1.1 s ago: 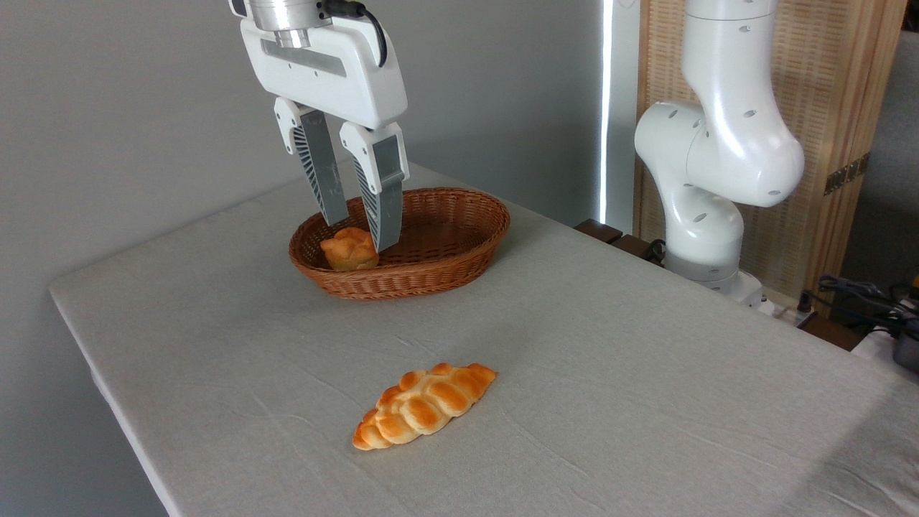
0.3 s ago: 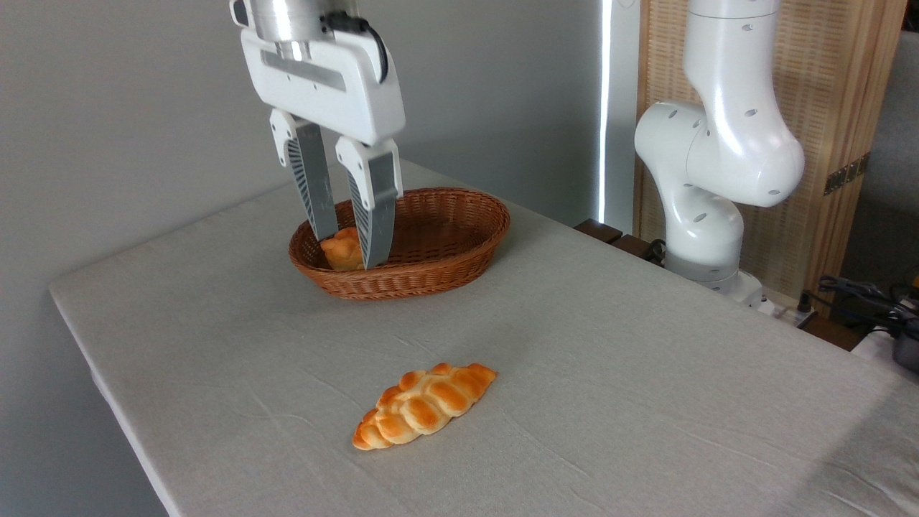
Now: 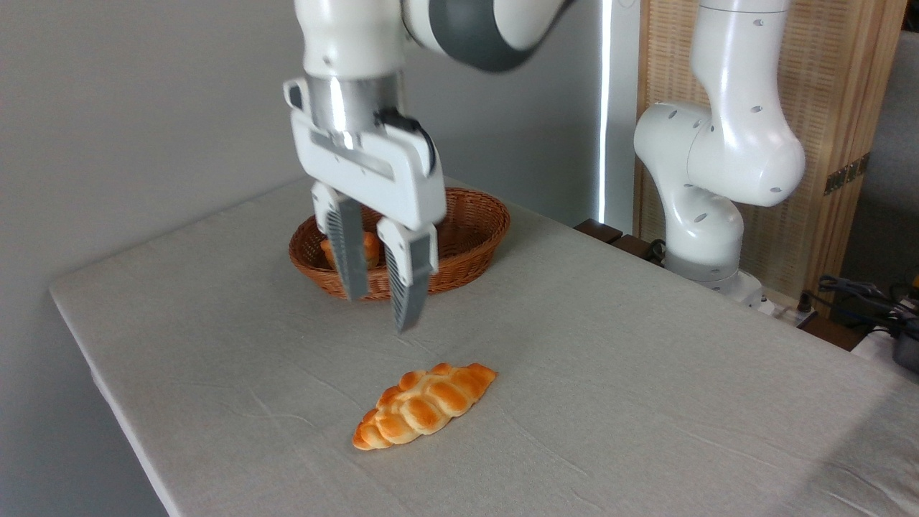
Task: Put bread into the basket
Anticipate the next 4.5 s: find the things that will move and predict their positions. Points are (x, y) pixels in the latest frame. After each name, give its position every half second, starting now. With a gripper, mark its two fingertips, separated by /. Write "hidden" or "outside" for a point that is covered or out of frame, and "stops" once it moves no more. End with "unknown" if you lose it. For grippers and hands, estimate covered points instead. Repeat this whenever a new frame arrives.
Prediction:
long braided bread: (425, 405) (425, 405) (422, 398) (417, 386) (415, 359) (423, 273) (437, 231) (436, 239) stops
robot gripper: (355, 300)/(402, 332) (388, 354)/(429, 391) (395, 372)/(428, 408) (392, 366)/(417, 396) (391, 345)/(410, 370) (401, 269)/(416, 287) (416, 231)/(429, 244) (404, 223)/(426, 247) (376, 212)/(404, 241) (338, 204)/(376, 238)

